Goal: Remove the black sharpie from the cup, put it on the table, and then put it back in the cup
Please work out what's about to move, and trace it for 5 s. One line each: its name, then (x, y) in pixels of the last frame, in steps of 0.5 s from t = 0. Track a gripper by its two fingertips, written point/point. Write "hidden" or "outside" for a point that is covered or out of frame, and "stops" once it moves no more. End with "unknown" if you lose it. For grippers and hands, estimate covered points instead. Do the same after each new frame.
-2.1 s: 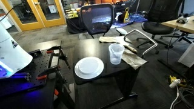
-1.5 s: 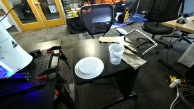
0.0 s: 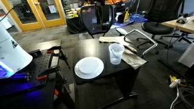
black sharpie: (115, 54) (115, 54) (115, 54) (115, 54) (115, 54) (115, 54) (115, 54) (115, 54) (115, 54) (116, 54) (114, 47)
gripper: (105, 30)/(99, 24) (113, 37)/(107, 30) (115, 38)/(110, 31) (115, 41)/(110, 34) (117, 43)/(114, 39) (118, 47)/(115, 43) (118, 49)/(116, 47) (116, 52)/(114, 49) (115, 53)/(114, 51) (116, 52)/(115, 51) (118, 48)/(117, 47)

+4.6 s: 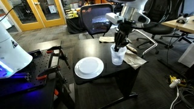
black sharpie: (116, 54) (114, 45) (111, 35) (106, 30) (99, 29) (95, 30) (95, 36) (96, 42) (94, 49) (91, 48) (91, 48)
gripper: (116, 51)/(116, 51) (117, 46)/(117, 45) (114, 33)/(113, 33) (103, 23)/(102, 22) (95, 23)/(94, 22) (95, 27)/(94, 27) (96, 35)/(95, 35) (96, 39)/(95, 39) (98, 41)/(93, 39) (101, 42)/(91, 39) (99, 42)/(89, 40)

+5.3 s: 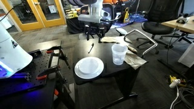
black sharpie: (91, 48) (91, 48) (91, 48) (91, 48) (91, 48) (91, 48) (92, 47) (97, 43) (104, 35) (111, 27) (116, 24)
gripper: (99, 42)/(89, 40) (100, 40)/(90, 39) (97, 41)/(87, 40) (96, 42)/(87, 41) (95, 43)/(86, 43) (93, 44)/(89, 44) (92, 44)/(91, 44) (99, 39)/(98, 39) (107, 31)/(106, 31) (117, 22)/(115, 22) (124, 18)/(122, 18)

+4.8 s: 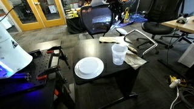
black sharpie: (116, 24) (117, 24) (125, 21) (130, 20) (132, 21) (133, 23) (132, 25) (131, 28) (129, 32) (128, 36) (126, 39)
gripper: (123, 18)/(122, 18) (123, 18)/(122, 18) (133, 15)/(131, 15) (138, 13)/(136, 13) (139, 15)/(139, 15) (141, 16)/(140, 16) (141, 18)/(141, 18) (138, 22)/(138, 22) (135, 27)/(135, 27) (135, 30)/(135, 30) (134, 33)/(135, 33)

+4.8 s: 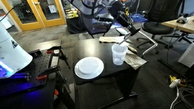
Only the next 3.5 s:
black sharpie: (127, 38) (125, 41) (124, 44) (122, 48) (121, 53) stops
gripper: (134, 31)/(135, 31) (132, 35)/(133, 35) (130, 39)/(131, 39) (126, 42)/(127, 42) (124, 43)/(127, 42) (124, 34)/(131, 32) (130, 26)/(132, 25) (132, 23)/(129, 23)

